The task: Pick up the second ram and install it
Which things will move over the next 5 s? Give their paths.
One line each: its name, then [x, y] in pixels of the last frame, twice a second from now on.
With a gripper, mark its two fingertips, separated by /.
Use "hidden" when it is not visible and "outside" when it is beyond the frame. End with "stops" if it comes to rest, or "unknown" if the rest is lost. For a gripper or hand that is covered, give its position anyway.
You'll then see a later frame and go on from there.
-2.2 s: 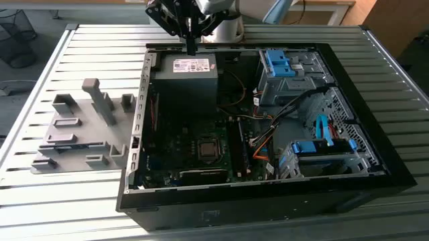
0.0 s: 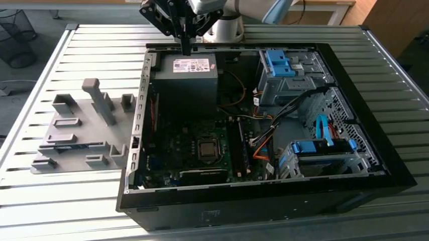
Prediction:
gripper: [187, 58]/[187, 58] [186, 58]/[186, 58] [186, 58]/[185, 58] [185, 58]/[185, 58] [184, 58]/[184, 58] [181, 58]/[181, 58] [179, 58]/[179, 58] stops

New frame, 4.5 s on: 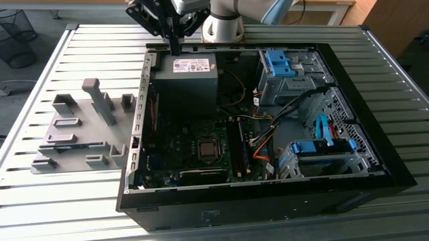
gripper: [176, 58]/[176, 58] [176, 58]/[176, 58] [174, 58]/[174, 58] [170, 58]/[170, 58] [167, 58]/[167, 58] [165, 58]/[165, 58] [163, 59]/[163, 59] [162, 59]/[161, 59] [160, 59]/[160, 59] [148, 59]/[148, 59] [147, 59]/[147, 59]

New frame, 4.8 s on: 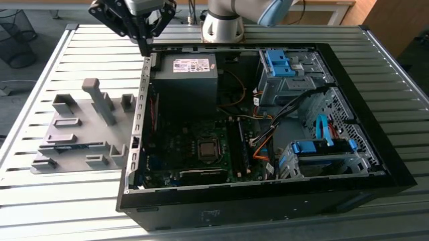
gripper: [147, 59]/[147, 59] [146, 59]/[146, 59] [145, 59]/[145, 59] [143, 59]/[143, 59] [142, 59]/[142, 59] [140, 59]/[140, 59] [139, 59]/[139, 59] [138, 59]/[138, 59] [136, 59]/[136, 59] stops

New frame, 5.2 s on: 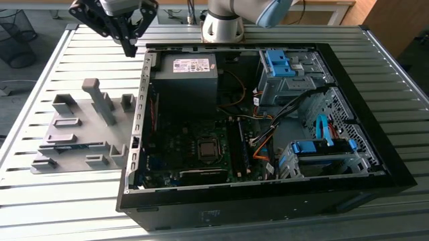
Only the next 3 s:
gripper: [132, 60]/[132, 60] [131, 60]/[131, 60] [129, 60]/[129, 60] [127, 60]/[127, 60] [125, 60]/[124, 60] [122, 60]/[122, 60] [120, 60]/[120, 60]

